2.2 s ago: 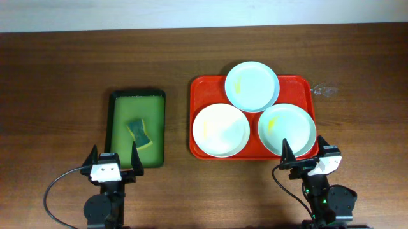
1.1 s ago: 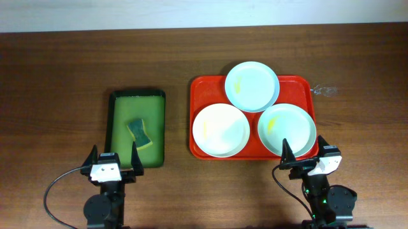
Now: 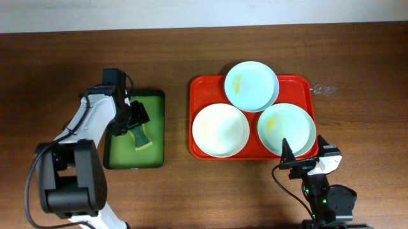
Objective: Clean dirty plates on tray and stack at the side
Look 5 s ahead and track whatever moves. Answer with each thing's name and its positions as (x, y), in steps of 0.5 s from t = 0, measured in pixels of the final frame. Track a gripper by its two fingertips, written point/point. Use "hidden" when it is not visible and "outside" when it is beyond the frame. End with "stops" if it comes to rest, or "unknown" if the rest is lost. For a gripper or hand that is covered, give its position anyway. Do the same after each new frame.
green and yellow sponge: (140, 134) (138, 139) (131, 143) (131, 134) (189, 130) (232, 129) (231, 128) (230, 128) (233, 128) (234, 129) (229, 130)
robot's left gripper: (127, 130)/(146, 121) (122, 149)/(148, 138) (121, 145)/(145, 136) (121, 108)/(121, 108) (178, 104)/(178, 104) (217, 125)/(237, 125) (145, 130)/(178, 120) (144, 131)/(178, 121) (162, 123)/(180, 118) (210, 126)/(219, 124) (226, 126)/(234, 126)
robot's right gripper: (284, 139)/(316, 136) (284, 139)/(316, 136) (284, 139)/(316, 136) (284, 139)/(316, 136) (284, 139)/(316, 136) (284, 139)/(316, 136) (263, 156)/(282, 138) (254, 120)/(266, 120) (249, 124)/(254, 123) (248, 127)/(249, 127) (247, 129)/(248, 129)

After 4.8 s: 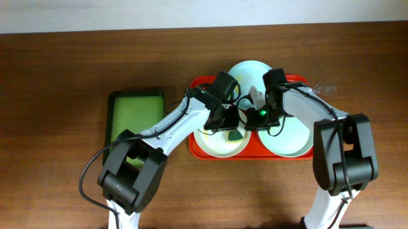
green and yellow sponge: (233, 130) (223, 131) (205, 132) (202, 129) (143, 114) (133, 125) (133, 123) (134, 121) (135, 120) (145, 113) (207, 112)
white plate: (222, 130) (220, 130) (219, 130) (222, 126) (238, 109) (241, 99) (340, 85) (342, 101) stops
light blue plate: (252, 86) (252, 86) (252, 86) (252, 86) (252, 86) (252, 86) (252, 86) (252, 86) (252, 86) (226, 103) (220, 107)
robot's left gripper: (228, 126)/(237, 126) (229, 129)/(237, 128) (193, 127)/(193, 127) (199, 130)/(199, 130) (139, 109)/(139, 109) (128, 119)/(128, 119) (128, 118)/(128, 118) (129, 115)/(129, 115) (129, 115)/(129, 115) (138, 109)/(138, 109) (206, 107)/(206, 107)
robot's right gripper: (247, 129)/(248, 129) (247, 129)/(248, 129) (245, 129)/(246, 129) (246, 131)/(246, 131) (264, 100)/(264, 100) (256, 86)/(256, 86) (364, 97)/(364, 97) (341, 78)/(356, 87) (269, 85)/(278, 85) (254, 98)/(254, 98) (244, 100)/(244, 100)

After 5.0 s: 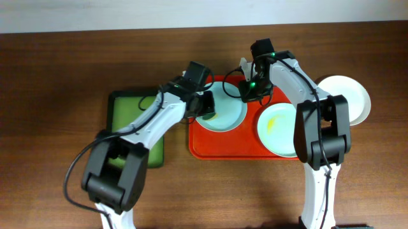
green and yellow sponge: (207, 112) (200, 110) (197, 110) (152, 112) (134, 115) (133, 115) (133, 114) (133, 114) (133, 114) (155, 111) (209, 122)
light blue plate: (220, 107) (218, 106) (216, 108) (235, 88) (287, 76) (333, 94) (342, 99) stops
light green plate: (287, 130) (286, 130) (284, 130) (284, 130) (284, 130) (284, 130) (284, 130) (279, 131) (267, 132) (248, 122) (229, 124)
red tray: (253, 117) (252, 117) (250, 117) (249, 117) (249, 117) (249, 117) (249, 117) (245, 118) (244, 118) stops
robot's left gripper: (206, 107)/(206, 107) (197, 109)/(197, 109) (205, 106)/(205, 106) (151, 102)/(151, 102) (129, 110)/(129, 110) (129, 108)/(129, 108) (129, 108)/(129, 108) (130, 107)/(130, 107) (130, 107)/(130, 107) (144, 104)/(144, 104) (215, 115)/(215, 115)
robot's right gripper: (244, 100)/(244, 100) (244, 101)/(244, 101) (243, 101)/(243, 101) (262, 74)/(263, 74) (293, 73)/(293, 73) (369, 104)/(376, 111) (291, 111)/(309, 108) (286, 110)/(304, 106) (280, 138)/(297, 137) (273, 127)/(275, 127) (251, 118)/(251, 118)

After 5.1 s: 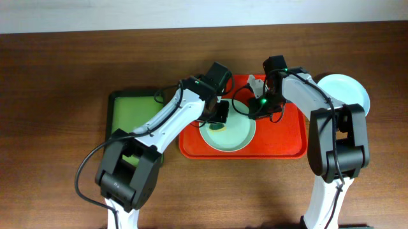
green and yellow sponge: (217, 124) (212, 123) (197, 114) (167, 121) (137, 131) stops
light green plate: (227, 125) (225, 125) (224, 125) (228, 108) (235, 87) (284, 88) (343, 96) stops
robot's left gripper: (217, 117)/(217, 117) (200, 115)/(200, 115) (197, 114)/(197, 114) (133, 127)/(134, 127) (122, 120)/(152, 112) stops
robot's right gripper: (250, 117)/(251, 117) (248, 117)/(248, 117) (247, 118)/(247, 118) (249, 118)/(250, 118) (246, 68)/(246, 68) (320, 77)/(321, 77) (356, 102)/(375, 124) (319, 125)/(353, 139) (284, 163)/(319, 151) (276, 143)/(308, 134) (288, 139)/(322, 136)

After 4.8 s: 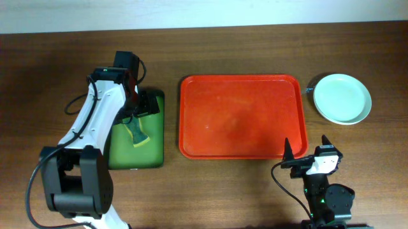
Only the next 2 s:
robot's left gripper: (124, 120)/(154, 112) (123, 120)/(153, 112) (102, 150)/(134, 140) (103, 141)/(138, 141) (102, 146)/(136, 143)

